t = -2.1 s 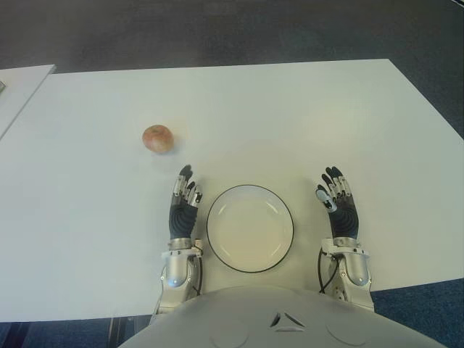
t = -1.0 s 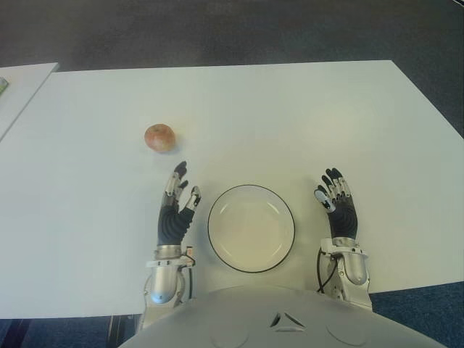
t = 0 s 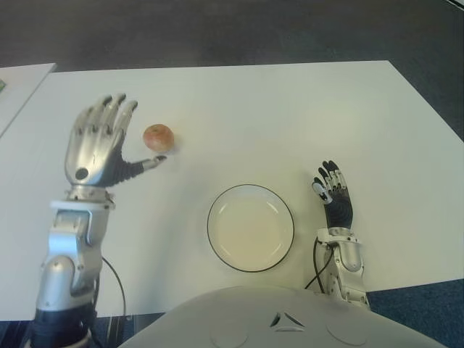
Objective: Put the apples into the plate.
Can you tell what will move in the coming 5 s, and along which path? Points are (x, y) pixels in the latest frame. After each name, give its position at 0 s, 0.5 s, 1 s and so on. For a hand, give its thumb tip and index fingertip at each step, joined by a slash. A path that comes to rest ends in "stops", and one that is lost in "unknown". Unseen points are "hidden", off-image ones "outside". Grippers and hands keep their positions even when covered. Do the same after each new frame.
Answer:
left robot hand: (166, 157)/(136, 102) (152, 135)/(143, 82) (151, 129)/(151, 84) (159, 130)/(161, 94) (168, 129)/(163, 98) (176, 131)/(168, 103) (177, 132)/(169, 109) (181, 136)/(171, 116) (183, 140)/(174, 121) (184, 143)/(174, 122) (176, 147)/(167, 122)
right robot hand: (315, 179)/(331, 161) (319, 176)/(334, 157) (321, 172)/(335, 154) (322, 168)/(337, 151) (324, 168)/(339, 151) (323, 168)/(340, 150) (323, 169)/(341, 150) (324, 168)/(337, 151) (325, 167)/(337, 151) (327, 167)/(338, 151) (332, 167)/(343, 150)

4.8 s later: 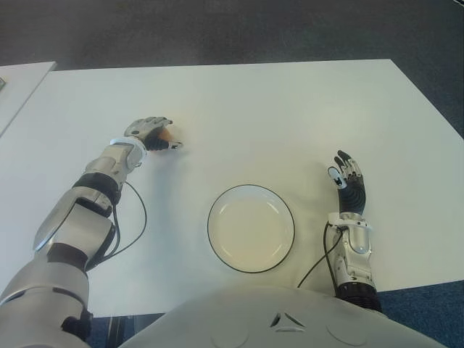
red apple: (156, 137) (143, 141) (141, 143) (118, 143) (97, 154) (90, 157) (92, 151) (93, 152) (92, 159) (87, 168) (88, 168)
left robot hand: (182, 145)/(173, 122) (167, 151)/(158, 123) (163, 152)/(155, 122) (147, 147)/(147, 133) (142, 147)/(143, 138) (140, 147)/(142, 138) (139, 148)/(141, 140) (140, 149)/(141, 139) (148, 146)/(144, 135) (165, 131)/(157, 110) (166, 128)/(158, 105)
right robot hand: (330, 167)/(339, 150) (335, 167)/(348, 150) (345, 168)/(359, 150) (351, 169)/(365, 151) (357, 168)/(370, 152) (358, 167)/(372, 151) (357, 166)/(373, 150) (356, 165)/(371, 149) (355, 165)/(372, 148) (353, 165)/(369, 147) (351, 162)/(366, 144)

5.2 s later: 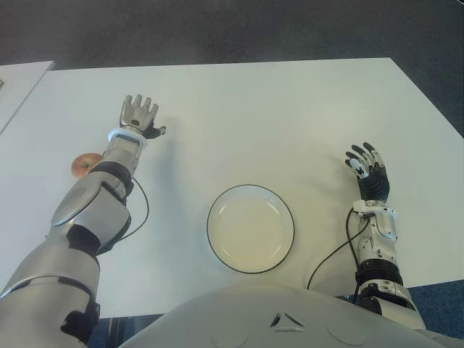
red apple: (89, 167) (92, 166) (98, 167) (96, 167) (98, 167) (99, 166) (97, 167) stops
left robot hand: (165, 128)/(157, 105) (156, 125)/(148, 102) (138, 106)/(127, 82) (136, 113)/(125, 88) (136, 120)/(125, 91) (130, 145)/(119, 118) (119, 156)/(106, 128) (105, 168)/(91, 141) (97, 175)/(83, 148) (96, 174)/(81, 147) (94, 173)/(79, 147)
right robot hand: (349, 160)/(365, 143) (349, 159)/(359, 141) (348, 159)/(362, 142) (345, 160)/(357, 141) (344, 161)/(355, 142) (346, 161)/(361, 144) (346, 161)/(361, 146) (348, 161)/(362, 148) stops

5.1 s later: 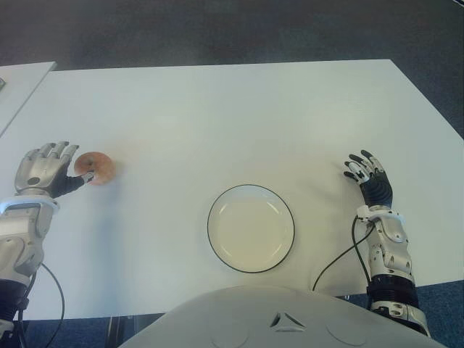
red apple: (95, 168) (96, 167) (96, 167) (96, 167) (96, 167) (96, 167) (96, 167) (95, 167) (90, 168) (84, 170) (80, 171)
left robot hand: (94, 173)/(78, 146) (95, 170)/(81, 143) (102, 166)/(87, 140) (110, 165)/(95, 140) (115, 166)/(99, 143) (117, 167)/(102, 145) (118, 167)/(103, 145) (119, 169)/(99, 144) (117, 173)/(92, 144) (113, 175)/(86, 148) (109, 175)/(80, 153)
right robot hand: (350, 163)/(362, 151) (351, 163)/(363, 149) (352, 163)/(364, 150) (352, 164)/(365, 151) (353, 164)/(365, 151) (353, 164)/(365, 151) (354, 165)/(365, 151) (353, 165)/(365, 151) (355, 165)/(367, 151) (357, 165)/(369, 152) (359, 165)/(371, 152)

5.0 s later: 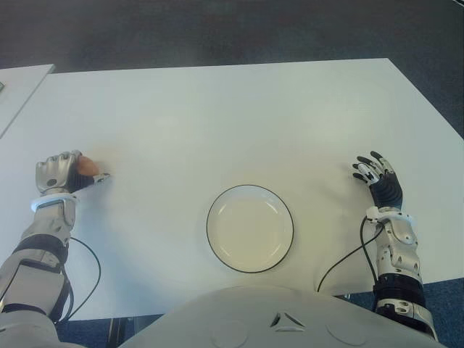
red apple: (80, 171) (78, 172) (77, 172) (85, 169) (104, 156) (123, 144) (149, 138) (194, 137) (235, 151) (268, 173) (283, 202)
left robot hand: (109, 175)/(80, 153) (109, 173)/(78, 154) (108, 172)/(76, 154) (115, 170)/(86, 152) (133, 161)/(107, 138) (151, 153)/(129, 125) (175, 152)/(158, 119) (217, 156)/(206, 119) (253, 174)/(251, 133) (281, 200)/(286, 155) (292, 233)/(303, 186)
right robot hand: (359, 165)/(371, 152) (358, 164)/(371, 152) (357, 164)/(371, 152) (356, 165)/(370, 152) (356, 164)/(369, 151) (354, 163)/(369, 151) (353, 163)/(368, 151) (352, 162)/(366, 150) (350, 162)/(365, 150) (348, 163)/(364, 150) (346, 163)/(362, 149)

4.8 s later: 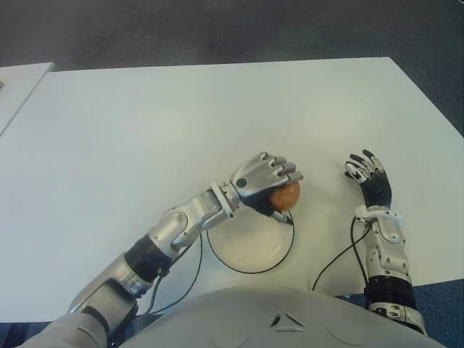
red apple: (282, 193) (283, 220) (273, 242) (264, 235) (261, 232) (260, 231) (257, 228) (255, 224) (253, 223) (253, 226) (252, 229)
left robot hand: (292, 223)/(302, 177) (291, 252)/(305, 203) (281, 277)/(296, 221) (272, 269)/(286, 215) (269, 264)/(281, 212) (267, 264)/(279, 212) (265, 260)/(277, 209) (264, 255)/(275, 206) stops

